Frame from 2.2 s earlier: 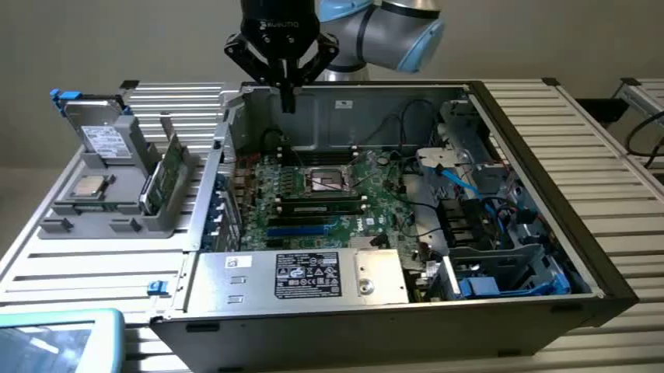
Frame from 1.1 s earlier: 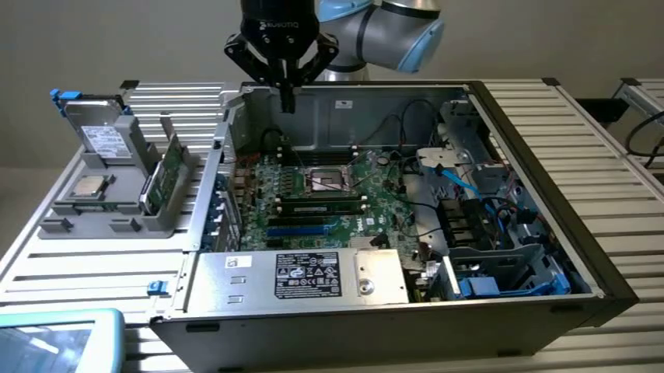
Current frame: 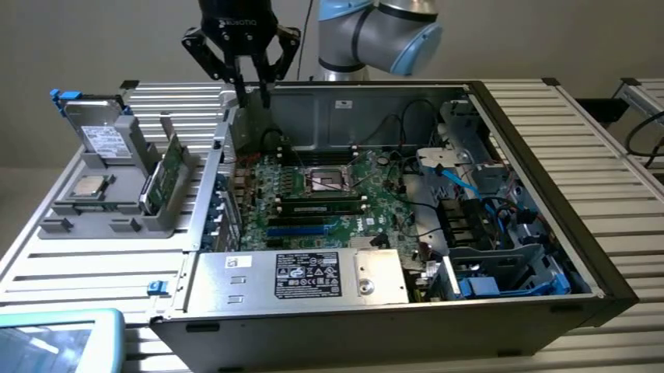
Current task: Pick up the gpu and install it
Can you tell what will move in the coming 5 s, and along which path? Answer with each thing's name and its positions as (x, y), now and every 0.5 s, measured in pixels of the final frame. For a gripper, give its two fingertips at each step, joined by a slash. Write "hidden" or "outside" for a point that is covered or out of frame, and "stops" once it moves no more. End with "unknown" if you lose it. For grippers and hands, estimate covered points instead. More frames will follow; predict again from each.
gripper: (267, 104)/(246, 104) (252, 102)/(232, 102) (236, 103)/(216, 103) (220, 103)/(200, 103) (204, 105)/(184, 105) (188, 107)/(168, 106) (172, 109)/(152, 109) (157, 112)/(137, 112) (143, 116)/(122, 116) (137, 117)/(117, 117) (137, 117)/(117, 117)

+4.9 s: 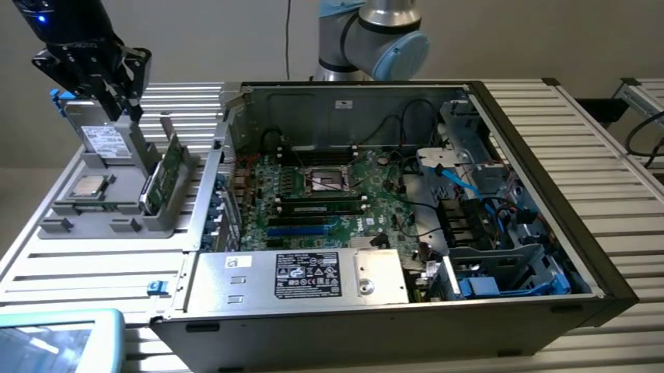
gripper: (137, 117)/(117, 117) (137, 117)/(117, 117) (137, 117)/(117, 117) (139, 121)/(119, 121) (141, 127)/(122, 126) (144, 131)/(124, 131) (145, 136)/(126, 136) (146, 141)/(127, 141) (147, 146)/(129, 146) (149, 151)/(130, 151) (151, 158)/(133, 158)

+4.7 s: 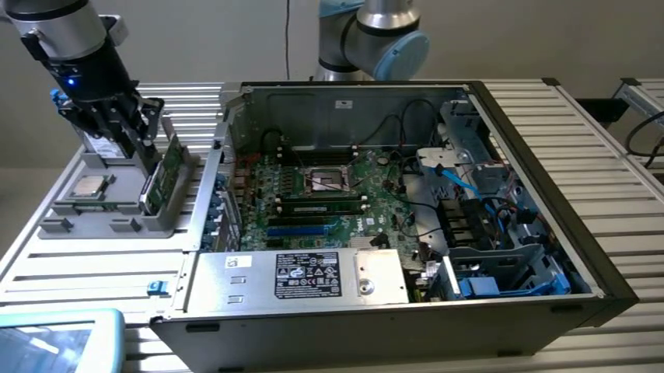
gripper: (150, 154)/(131, 154) (153, 161)/(135, 161) (160, 165)/(142, 165) (162, 169)/(145, 169) (165, 170)/(147, 170) (165, 170)/(148, 170) (165, 171)/(148, 171) (166, 173)/(149, 173) stops

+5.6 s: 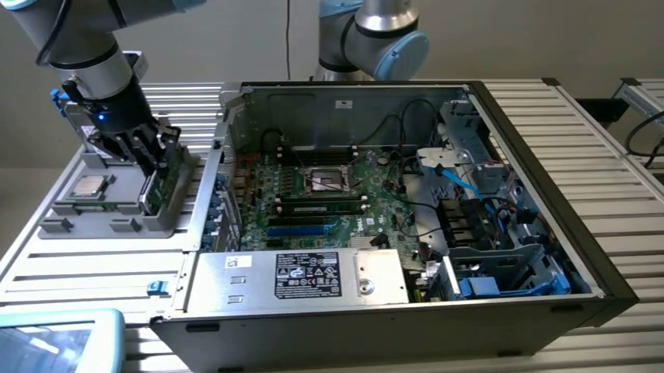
green graphics card: (162, 177) (158, 171) (154, 162) (148, 150) (143, 139) (138, 128) (132, 115) (126, 102) (118, 87) (111, 72) (107, 63)
gripper: (164, 175)/(153, 175) (161, 168)/(150, 168) (156, 158)/(145, 158) (151, 146)/(140, 146) (146, 135)/(134, 135) (140, 123)/(128, 123) (134, 110)/(122, 109) (128, 95)/(115, 95) (121, 80)/(108, 80) (114, 64)/(100, 64) (109, 54)/(95, 54)

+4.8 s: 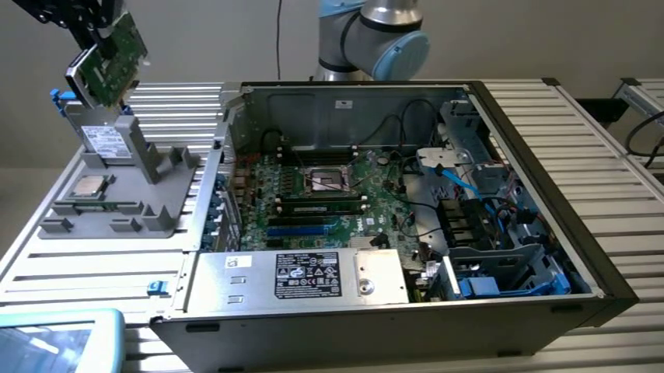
green graphics card: (107, 63) (106, 63) (105, 62) (104, 61) (103, 61) (101, 61) (100, 60) (98, 60) stops

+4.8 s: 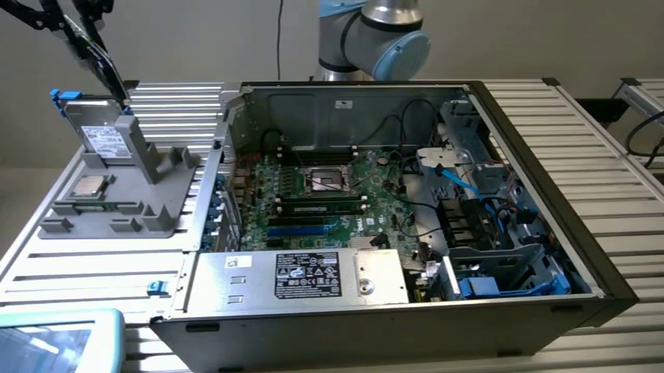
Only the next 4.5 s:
green graphics card: (94, 59) (92, 59) (90, 59) (87, 59) (85, 60) (82, 60) (80, 60) stops
gripper: (98, 51)/(83, 55) (96, 51)/(81, 56) (95, 52)/(81, 57) (94, 52)/(80, 58) (92, 54)/(80, 60) (91, 55)/(80, 62) (90, 56)/(79, 62) (87, 54)/(78, 61) (84, 51)/(75, 58) (82, 50)/(74, 57)

